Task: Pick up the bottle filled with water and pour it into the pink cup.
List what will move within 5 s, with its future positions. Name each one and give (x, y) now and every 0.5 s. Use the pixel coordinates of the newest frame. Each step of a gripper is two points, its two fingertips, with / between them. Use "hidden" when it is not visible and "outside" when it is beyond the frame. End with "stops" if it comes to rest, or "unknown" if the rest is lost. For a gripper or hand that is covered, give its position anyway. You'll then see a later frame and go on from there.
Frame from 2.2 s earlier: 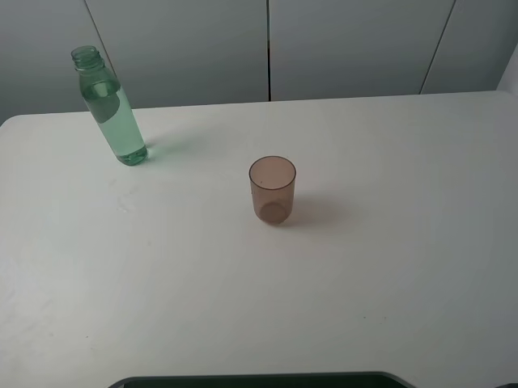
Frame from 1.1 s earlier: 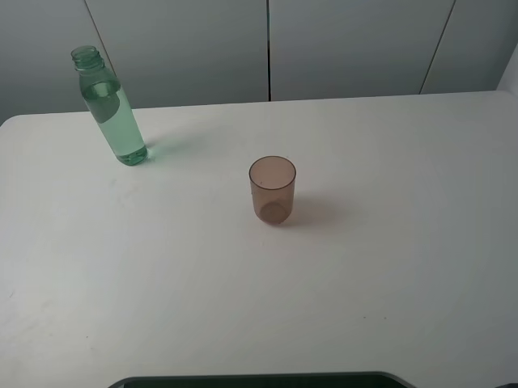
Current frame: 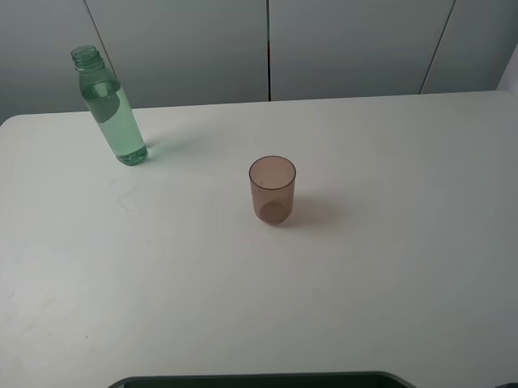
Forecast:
black robot gripper: outside outside outside (16, 81)/(71, 80) (53, 124)/(101, 126) (53, 122)/(102, 125) (52, 101)/(101, 104) (64, 101)/(111, 104) (83, 104)/(127, 108) (95, 104)/(137, 109) (106, 108)/(144, 112)

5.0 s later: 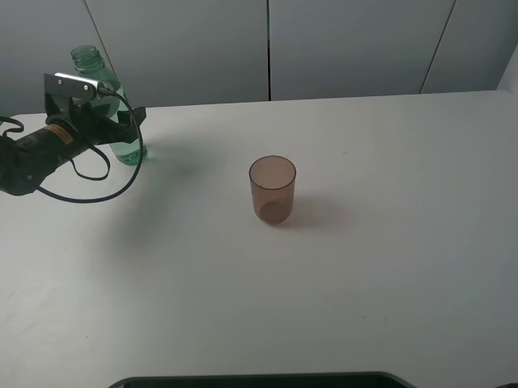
green translucent water bottle: (110, 108) (111, 108) (112, 108) (115, 95) (135, 84) (171, 95) (204, 104) (218, 102) (223, 112) (220, 111) (223, 107)
black robot gripper: (106, 108)/(144, 112) (108, 108)/(142, 111) (109, 108)/(141, 110) (112, 95)/(145, 100) (133, 84)/(165, 96) (168, 93)/(196, 114) (201, 99)/(224, 128) (217, 92)/(233, 129) (227, 91)/(234, 138) (231, 88)/(228, 135) (240, 85)/(228, 130)

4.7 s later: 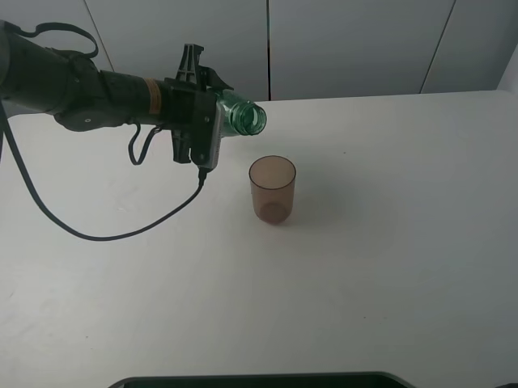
green translucent water bottle: (219, 111) (225, 104) (228, 105) (226, 108) (225, 112) stops
black robot gripper: (233, 88)/(226, 134) (245, 82)/(231, 126) (250, 84)/(231, 127) (247, 89)/(227, 130) (247, 94)/(224, 134) stops

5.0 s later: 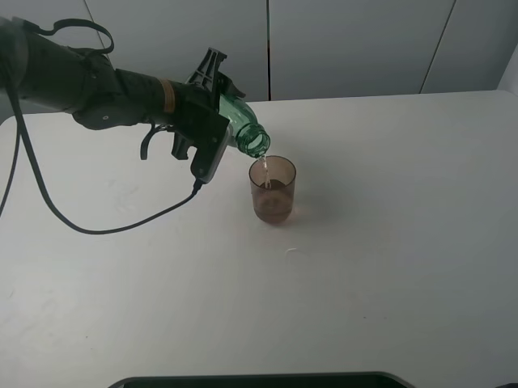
green translucent water bottle: (223, 113) (223, 110) (223, 110) (224, 108) (227, 101) (205, 49) (135, 6) (127, 30) (136, 75) (144, 107) (145, 106)
black robot gripper: (245, 95)/(219, 134) (244, 92)/(217, 131) (244, 92)/(217, 131) (245, 89)/(220, 129) (247, 79)/(230, 122) (231, 42)/(240, 90) outside (112, 15)/(149, 20) (128, 68)/(162, 72) (136, 98)/(170, 101) (125, 69)/(163, 73)

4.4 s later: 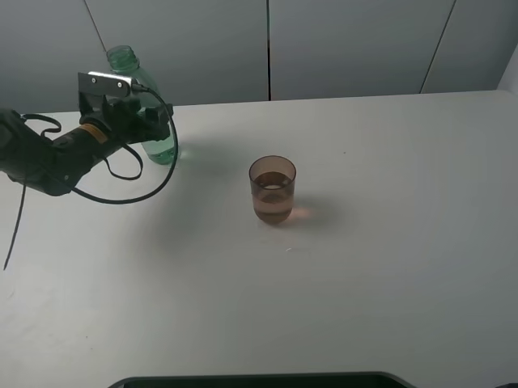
black robot gripper: (139, 107)/(172, 109) (128, 77)/(165, 81) (117, 48)/(158, 53) (106, 18)/(152, 25) outside outside (0, 57)/(14, 60) outside outside outside outside

